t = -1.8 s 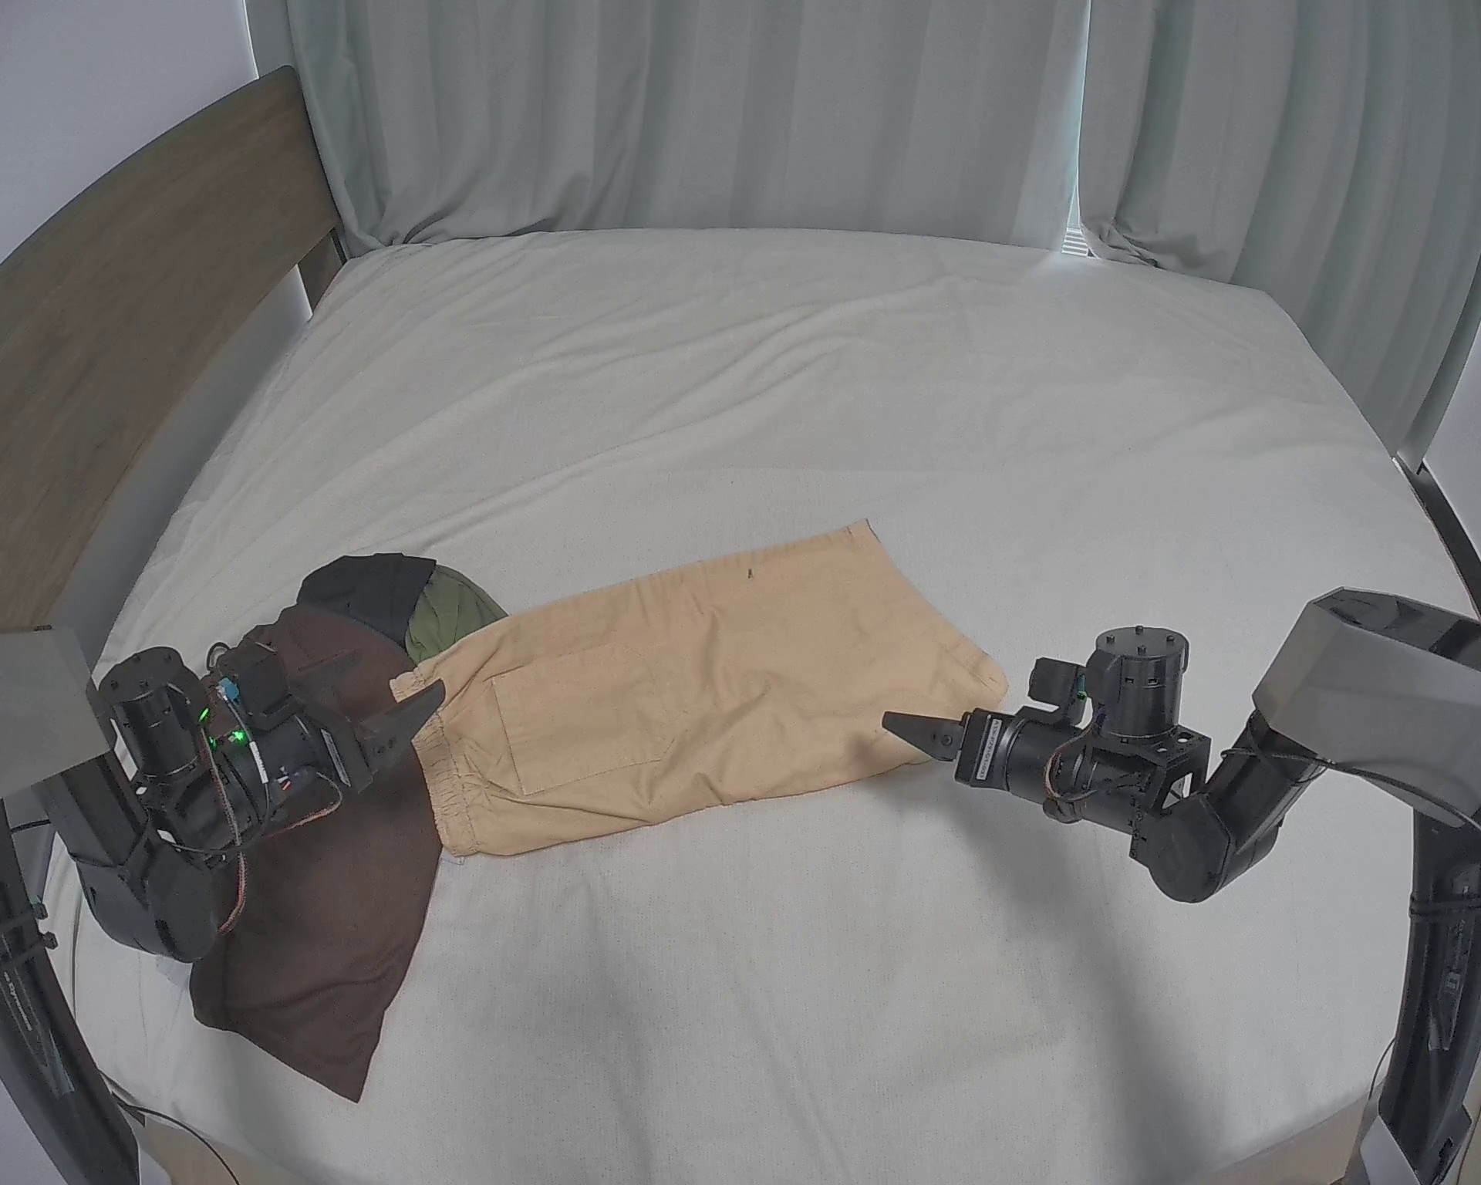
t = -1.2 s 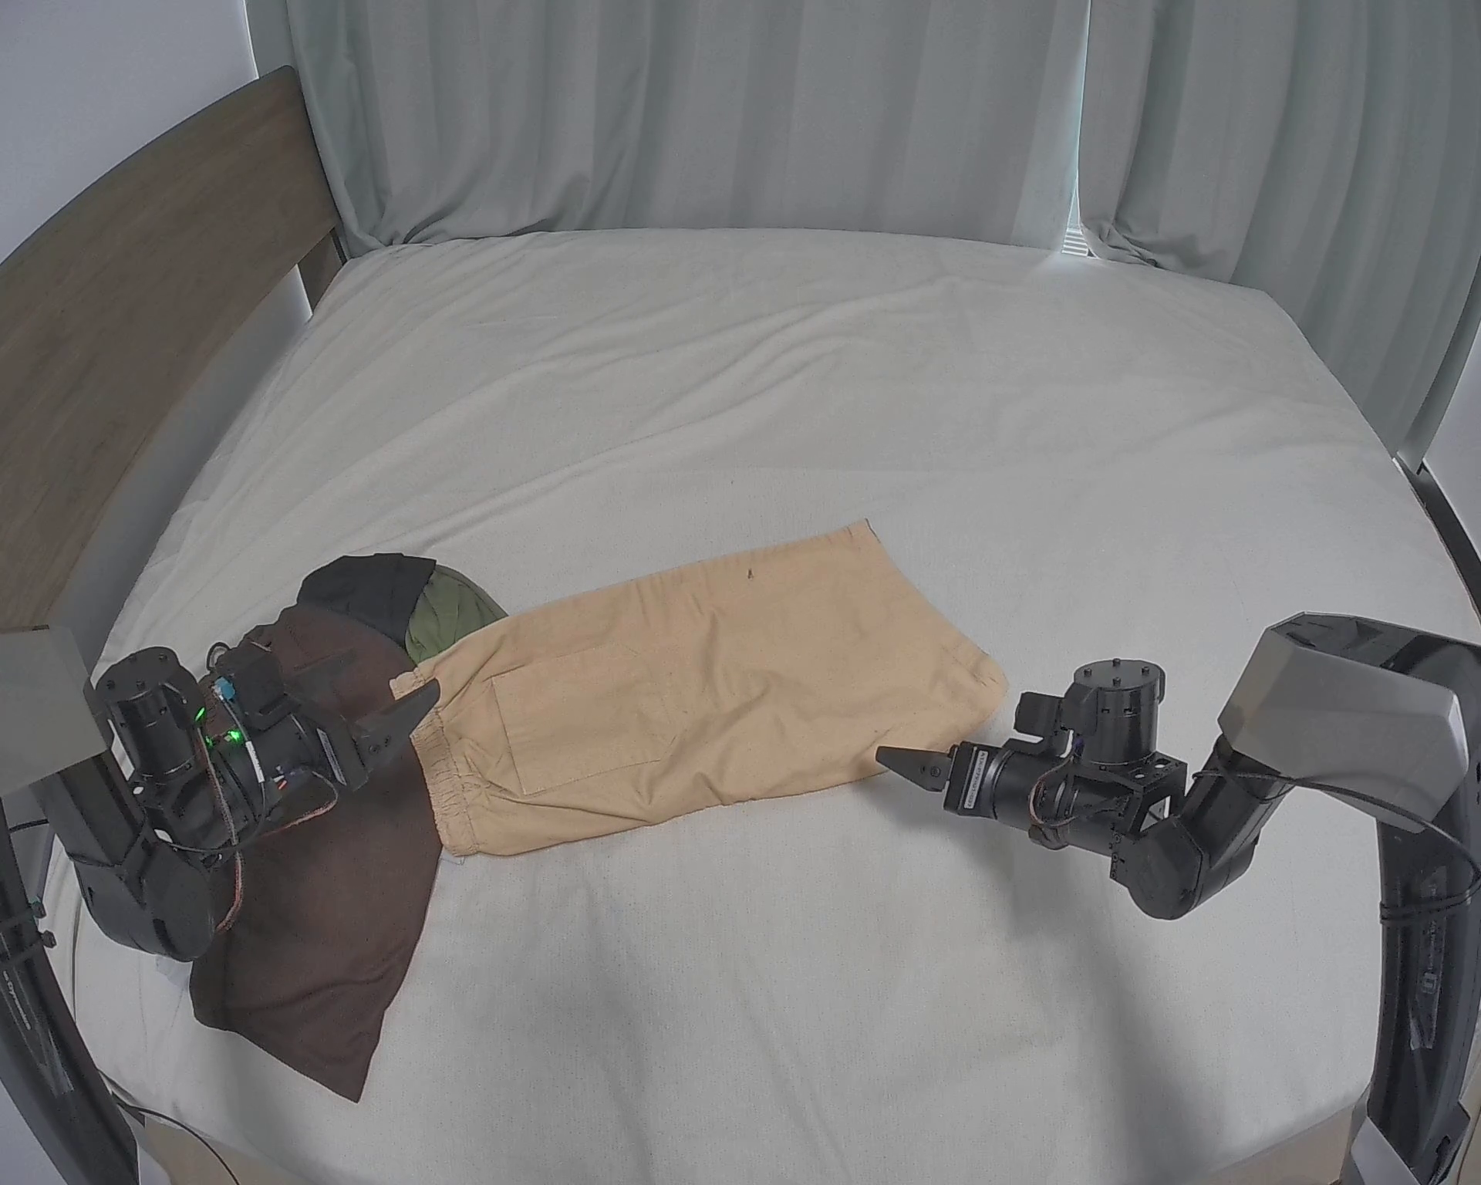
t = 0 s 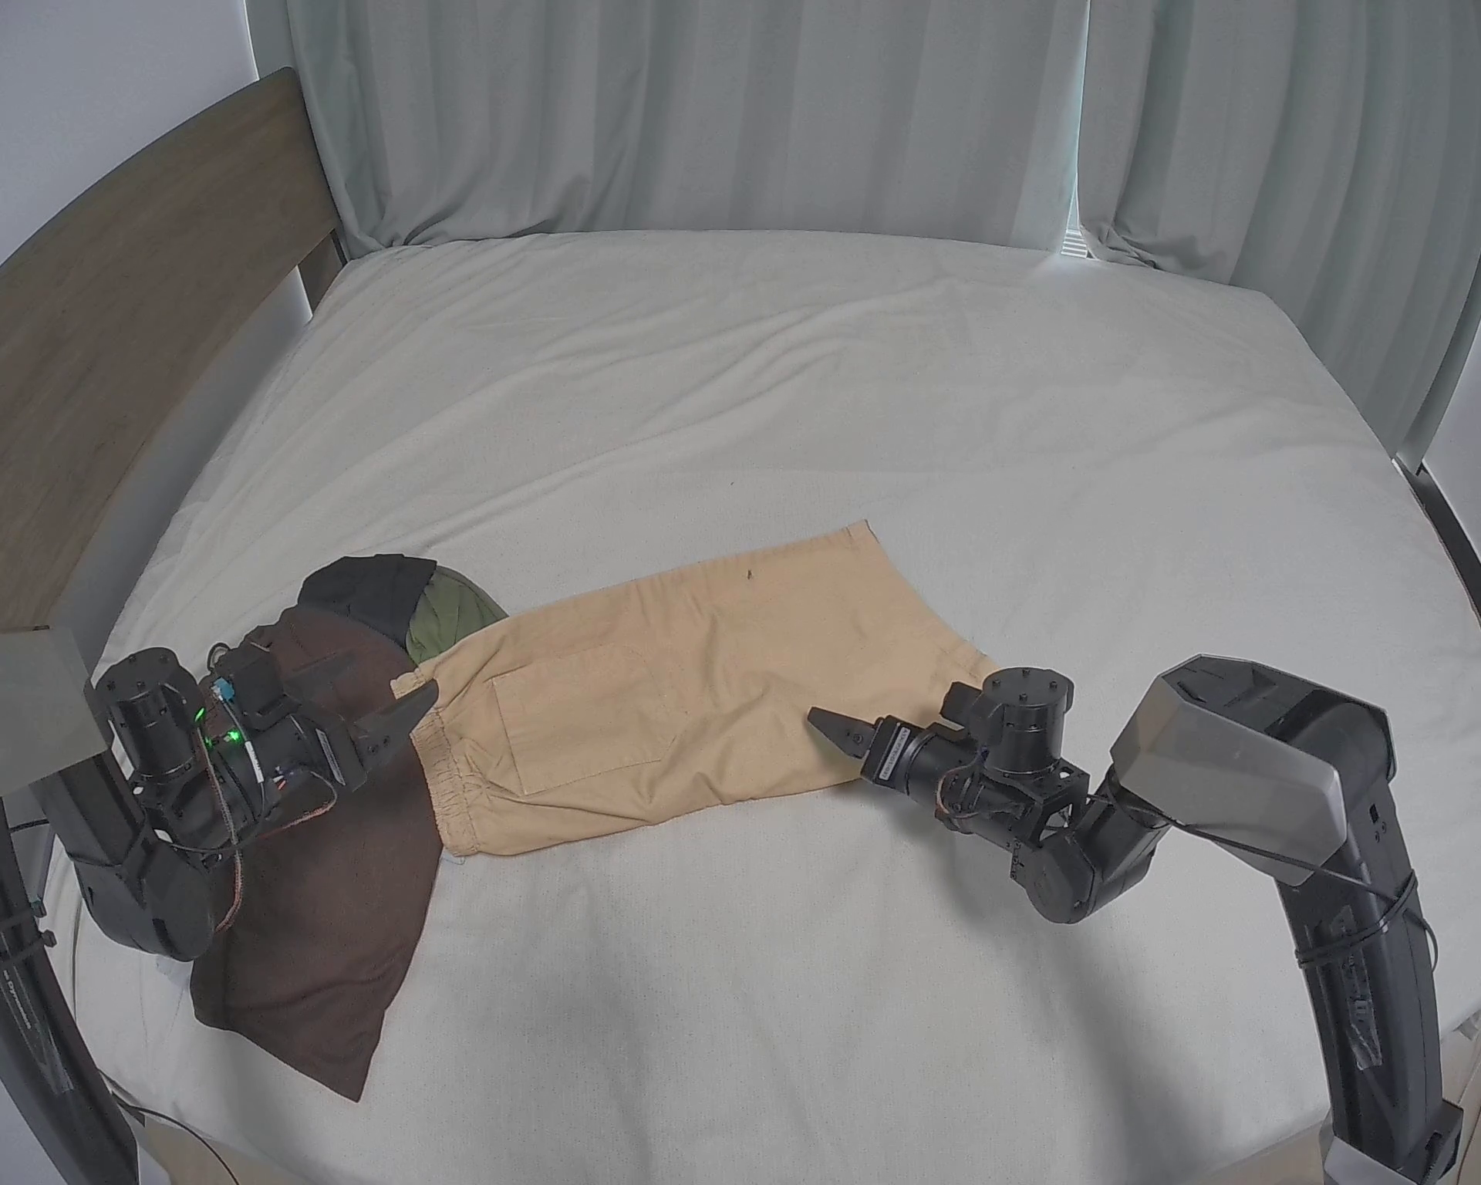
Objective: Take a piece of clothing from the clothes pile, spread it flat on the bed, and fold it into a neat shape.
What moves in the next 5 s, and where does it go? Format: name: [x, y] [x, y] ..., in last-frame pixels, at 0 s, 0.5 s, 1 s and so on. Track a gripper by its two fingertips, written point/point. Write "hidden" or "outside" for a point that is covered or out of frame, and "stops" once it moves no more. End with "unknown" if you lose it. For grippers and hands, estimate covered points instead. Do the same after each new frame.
tan shorts: [699, 692] [699, 692] [699, 692] [699, 692] [699, 692] [701, 692] [712, 703] [740, 732] [774, 773] [798, 802] [812, 819]
robot's left gripper: [354, 658]/[433, 690] [355, 660]/[434, 692] [355, 661]/[434, 692] [356, 662]/[434, 693] [355, 662]/[433, 693] [356, 663]/[434, 694] [357, 667]/[435, 697] [363, 671]/[439, 703] [378, 673]/[450, 705] [386, 674]/[457, 705] [395, 677]/[461, 711]
robot's right gripper: [812, 724]/[882, 749] [801, 729]/[872, 753] [813, 735]/[872, 755] [830, 736]/[874, 751] [832, 738]/[870, 751] [859, 718]/[863, 719] [866, 738]/[870, 740] [895, 778]/[900, 779] [943, 834]/[947, 835] [985, 889]/[989, 889] [947, 906]/[1016, 903]

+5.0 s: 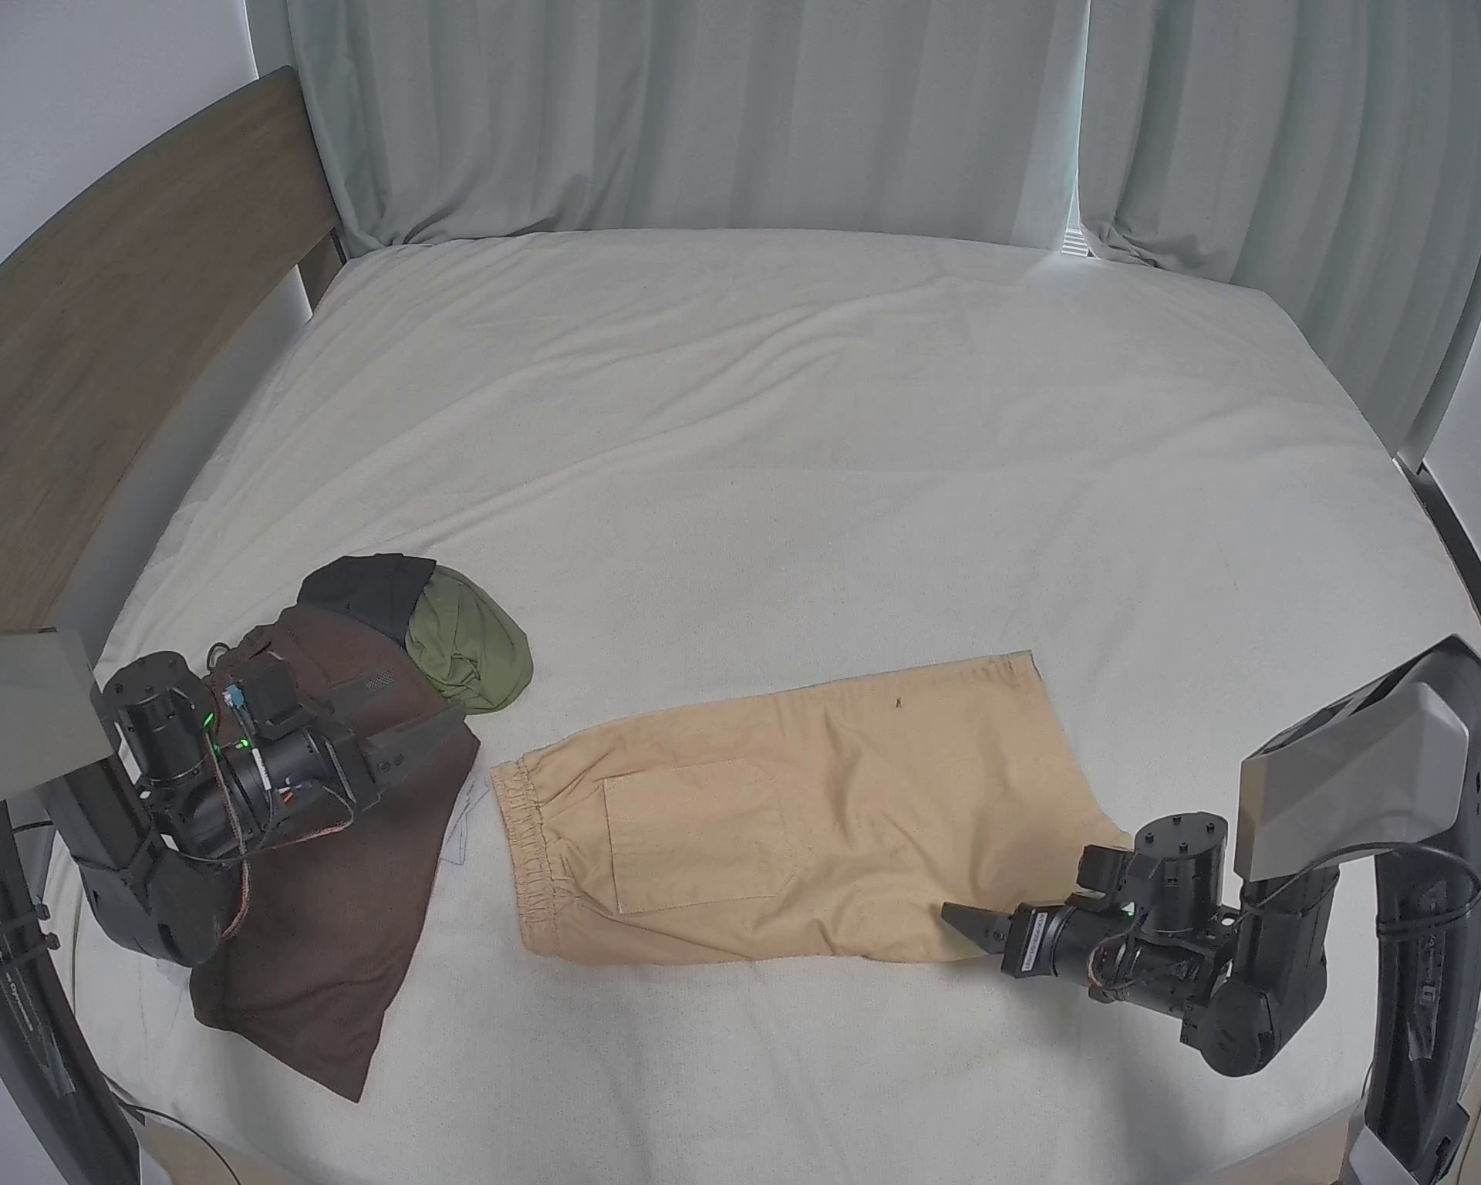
robot's left gripper: [395, 677]/[461, 711] [398, 678]/[464, 712] [403, 692]/[468, 727] [411, 703]/[476, 741] [424, 725]/[488, 764] [445, 789]/[507, 820] [465, 850]/[531, 864] [489, 878]/[557, 891] [507, 886]/[577, 894] [544, 849]/[614, 833] [559, 851]/[612, 839]
robot's right gripper: [947, 906]/[1016, 903] [898, 984]/[984, 963] [855, 926]/[939, 905] [897, 759]/[962, 771] [992, 665]/[1040, 684] [1004, 657]/[1053, 674] [1007, 658]/[1056, 675] [1007, 663]/[1056, 680] [1008, 672]/[1058, 686] stops

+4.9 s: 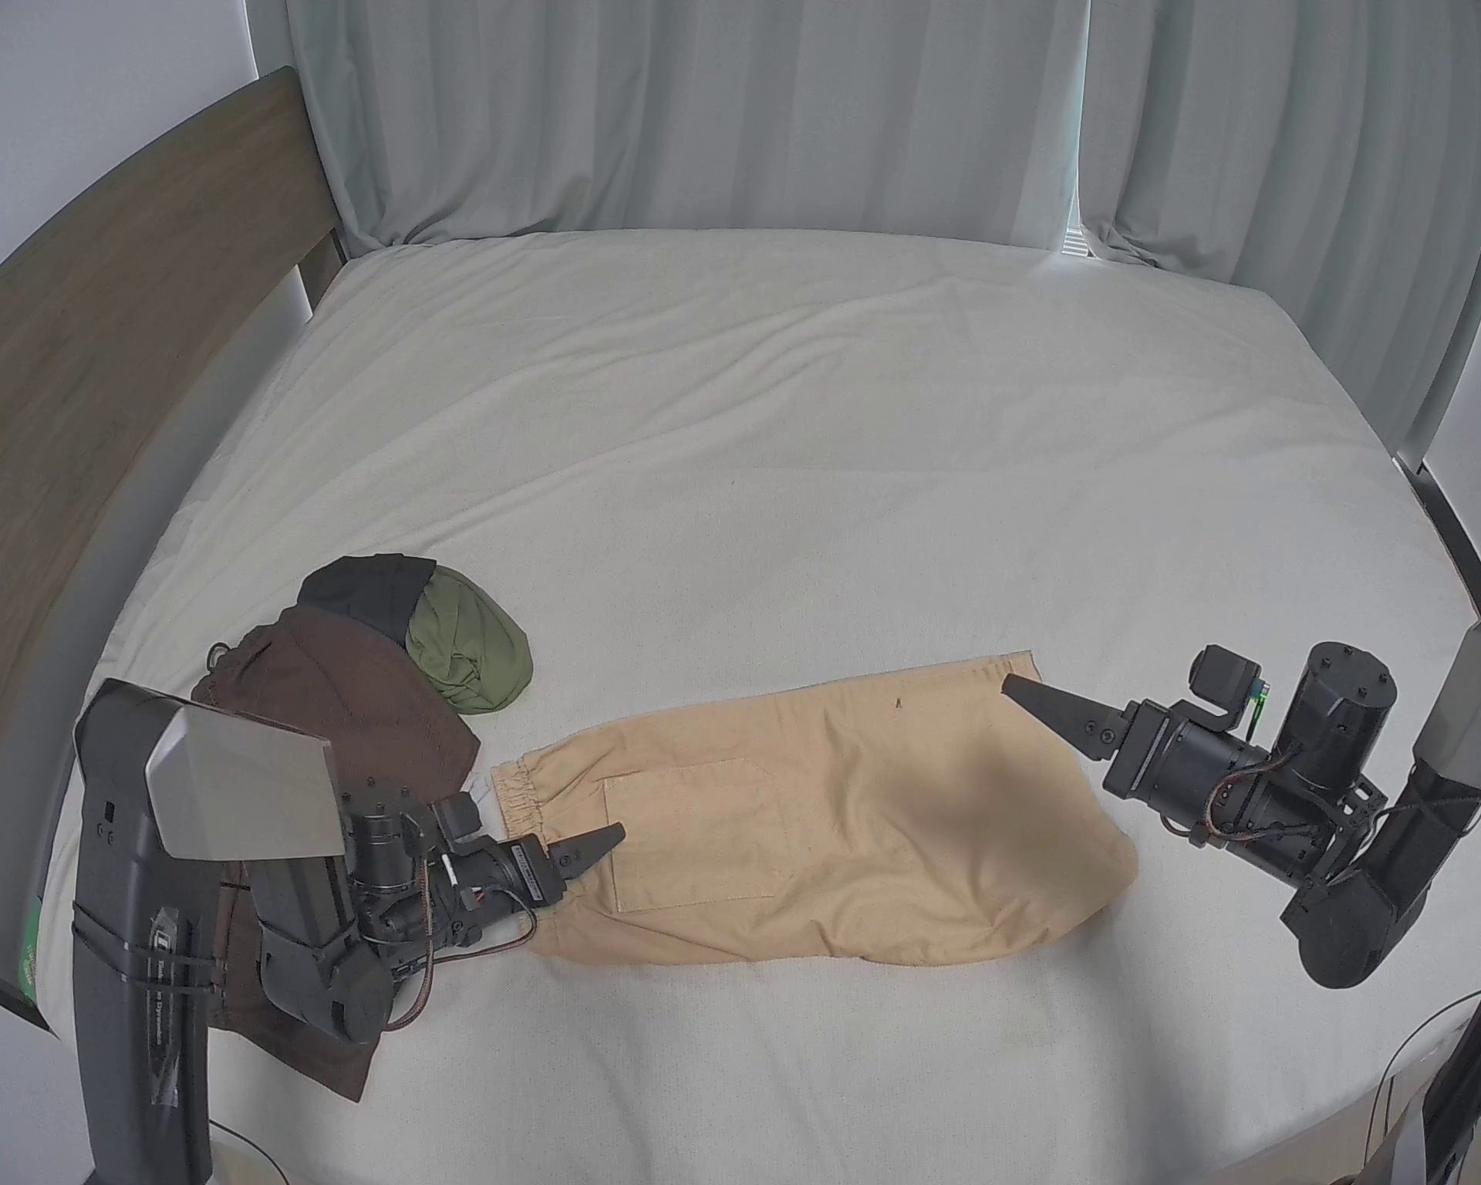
tan shorts: [812, 819] [810, 824] [789, 836] [734, 854] [698, 857] [662, 859] [639, 859] [662, 849] [692, 848] [722, 847] [747, 852]
robot's left gripper: [553, 850]/[621, 835] [583, 864]/[592, 862] [549, 866]/[557, 864] [490, 860]/[496, 857] [424, 835]/[429, 832] [361, 828]/[364, 826] [399, 819]/[403, 817] [476, 790]/[482, 789] [518, 781]/[525, 780] [612, 759]/[619, 757] [686, 781]/[693, 779]
robot's right gripper: [1010, 680]/[1060, 694] [1006, 687]/[1057, 701] [1003, 701]/[1054, 714] [992, 727]/[1047, 734] [981, 758]/[1037, 757] [963, 782]/[1021, 776] [958, 785]/[1016, 778] [960, 782]/[1017, 775] [961, 779]/[1019, 771] [962, 774]/[1020, 767] [969, 751]/[1025, 745]

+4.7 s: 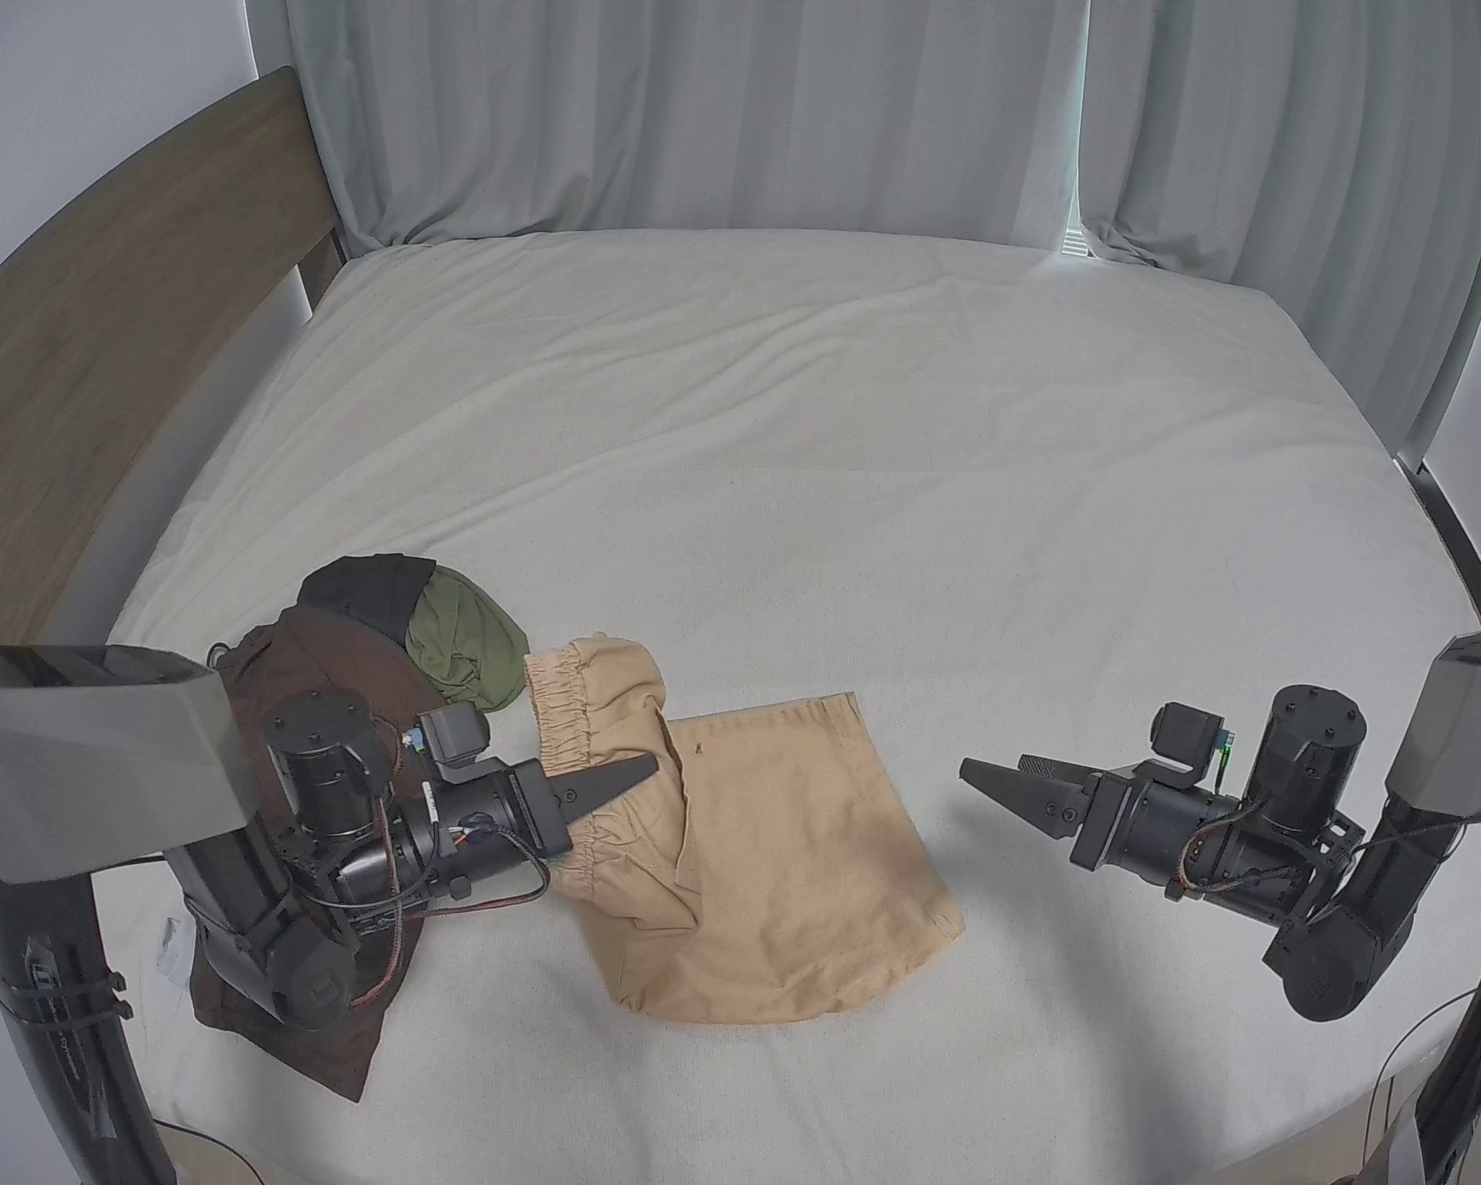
tan shorts: [734, 847] [752, 855] [760, 860] [766, 862] stops
robot's left gripper: [646, 768]/[653, 766] [715, 790]/[722, 789] [755, 803]/[763, 801] [760, 812]/[781, 806] [734, 822]/[800, 808] [670, 783]/[742, 779] [529, 720]/[605, 731] [464, 732]/[537, 754] [410, 711]/[493, 779] [411, 721]/[493, 797] [413, 719]/[495, 798]
robot's right gripper: [966, 764]/[1023, 758] [973, 744]/[1028, 740] [976, 735]/[1031, 732] [976, 732]/[1031, 729] [975, 733]/[1031, 730] [970, 743]/[1026, 738] [966, 749]/[1023, 743] [958, 762]/[1016, 755] [938, 803]/[999, 796] [926, 862]/[991, 857] [907, 889]/[973, 884]

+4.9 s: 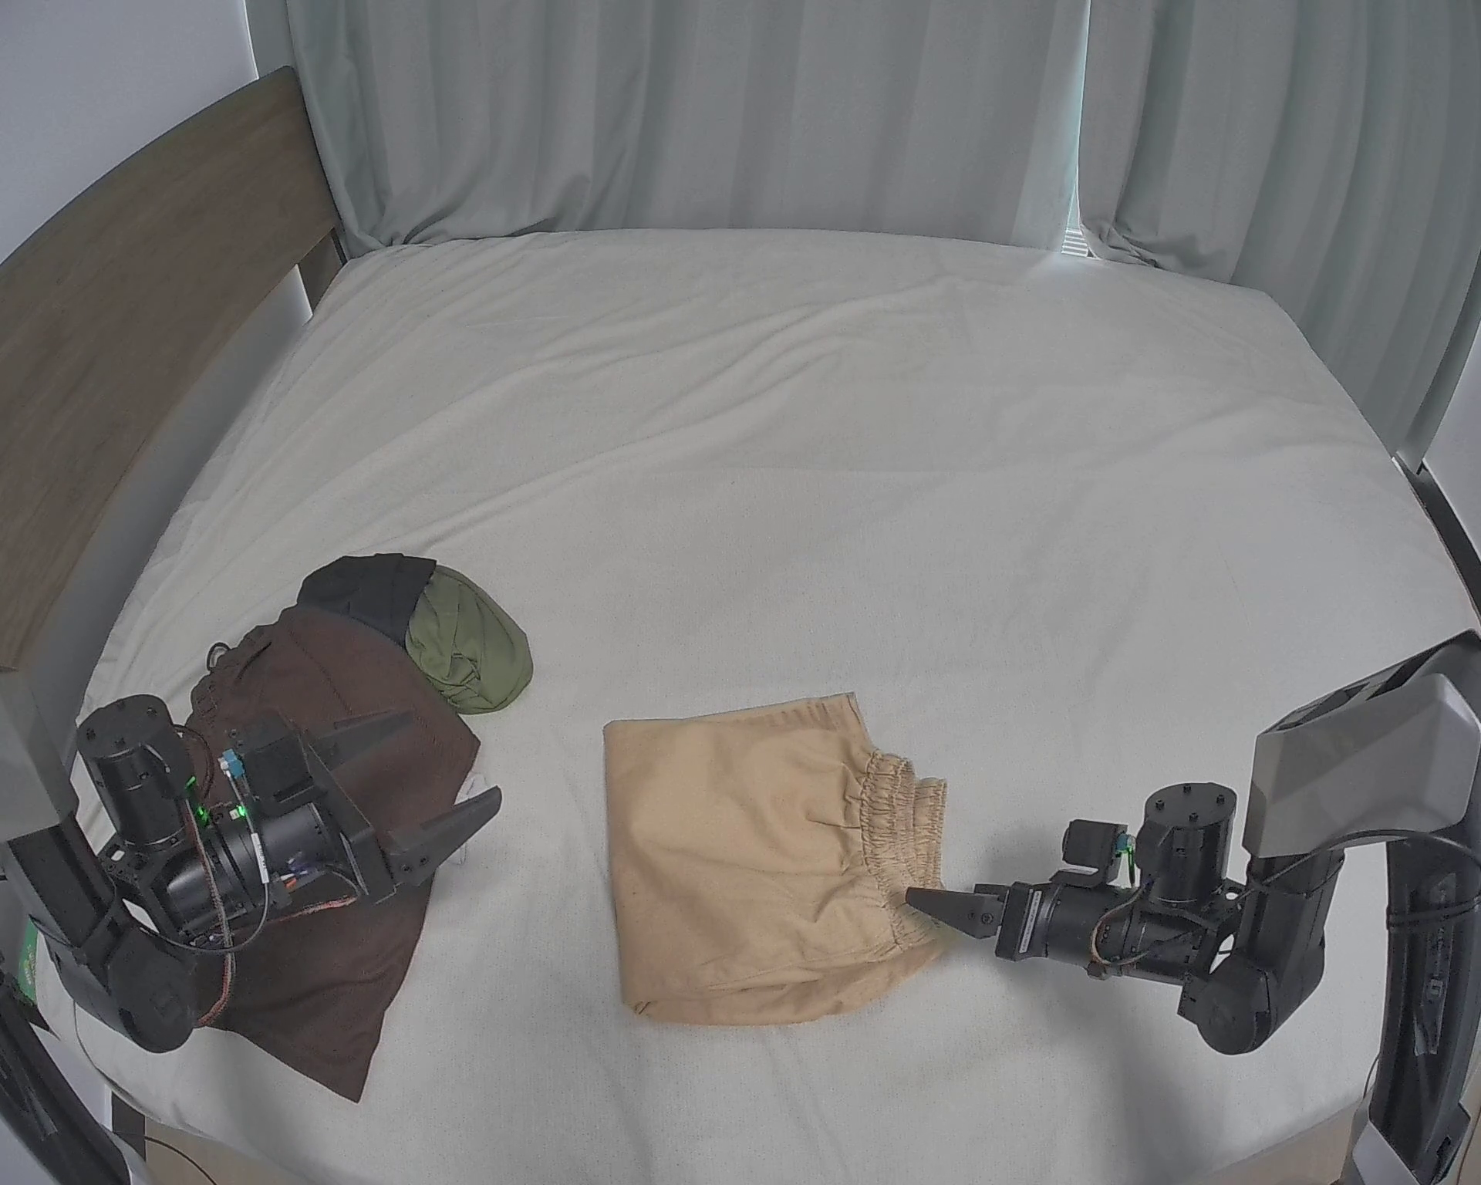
tan shorts: [773, 863] [773, 863] [773, 863] [773, 863] [773, 863] [773, 862] [772, 860] [769, 857] [762, 847] [753, 831] [743, 815]
robot's right gripper: [911, 889]/[977, 884] [883, 904]/[950, 898] [850, 913]/[918, 903] [860, 890]/[927, 882] [845, 914]/[912, 904] [855, 926]/[886, 921] [864, 928]/[874, 926] [856, 909]/[867, 906] [844, 874]/[855, 871] [818, 842]/[829, 838] [800, 797]/[811, 792]

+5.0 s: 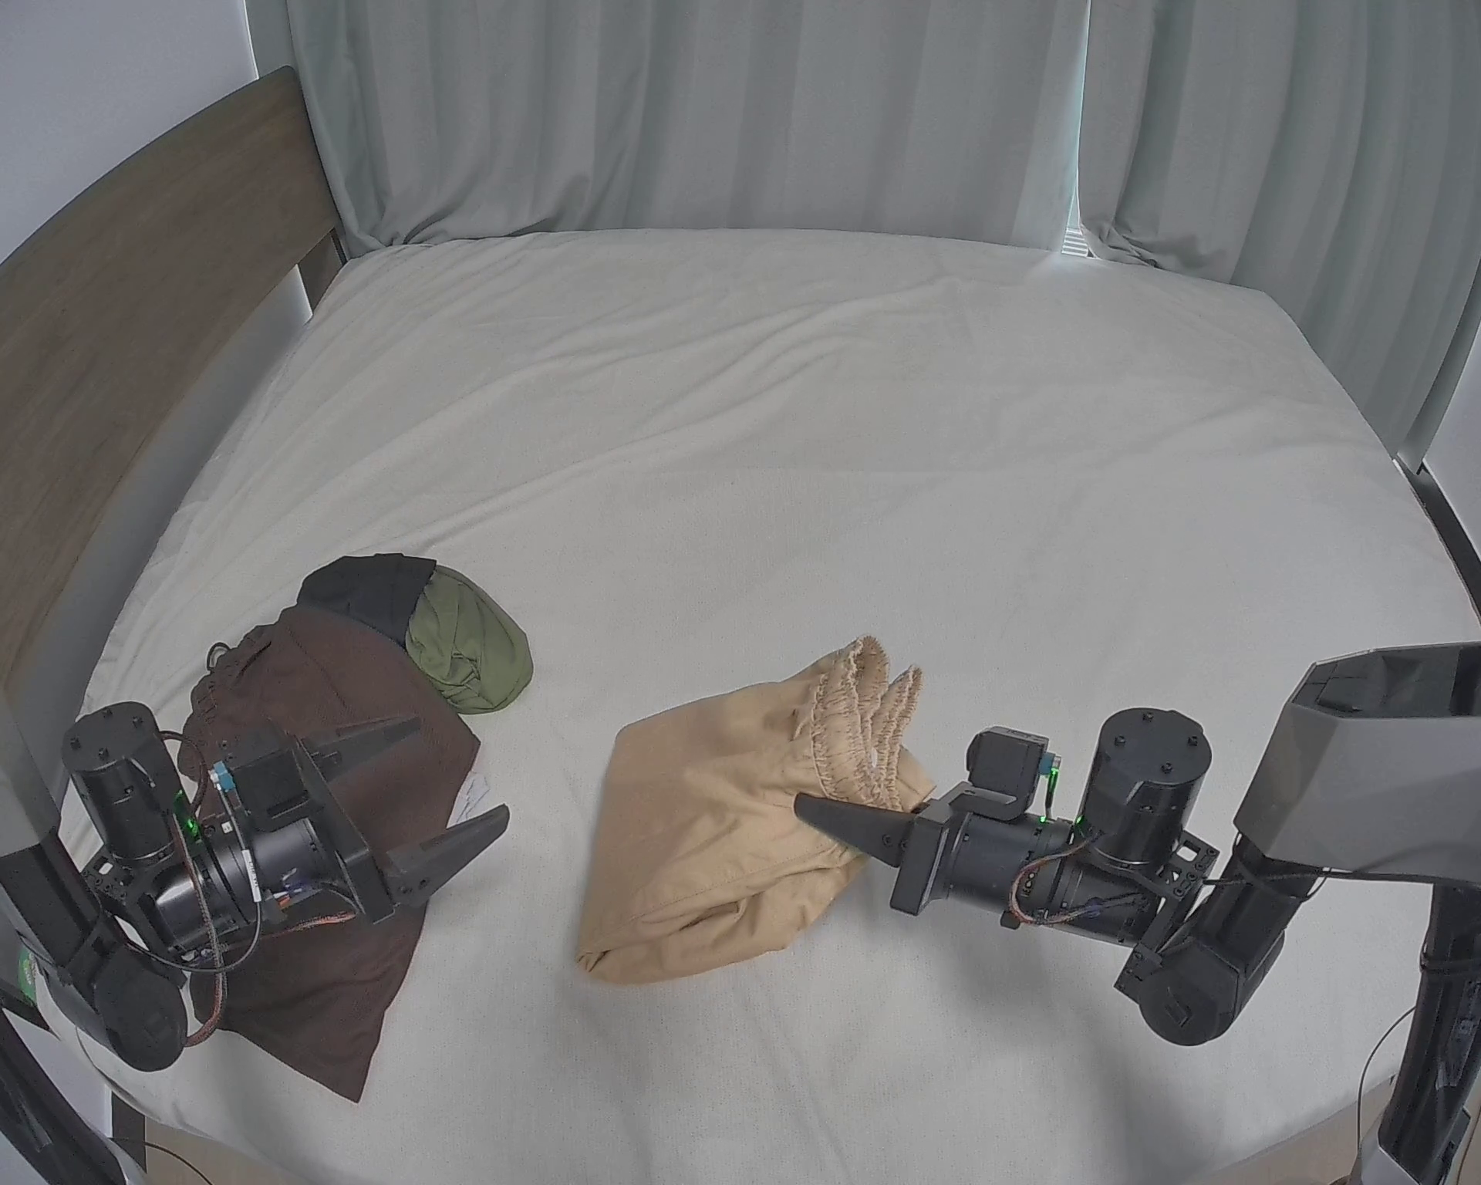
tan shorts: [743, 815] [738, 758] [734, 701] [729, 659] [725, 641] [728, 614] [731, 563] [730, 560] [732, 573] stops
robot's left gripper: [421, 726]/[503, 816] [420, 721]/[502, 813] [420, 722]/[502, 814] [428, 730]/[509, 825] [432, 737]/[513, 832] [442, 746]/[523, 844] [447, 753]/[528, 851] [446, 768]/[526, 867] [447, 773]/[526, 871] [449, 783]/[529, 881] [449, 785]/[529, 883]
robot's right gripper: [800, 797]/[811, 792] [788, 735]/[798, 730] [789, 647]/[797, 644] [775, 593]/[783, 592] [775, 553]/[783, 553] [774, 569]/[782, 570] [774, 494]/[782, 496] [770, 515]/[778, 516] [778, 498]/[785, 501] [777, 527]/[785, 531] [775, 509]/[784, 512]

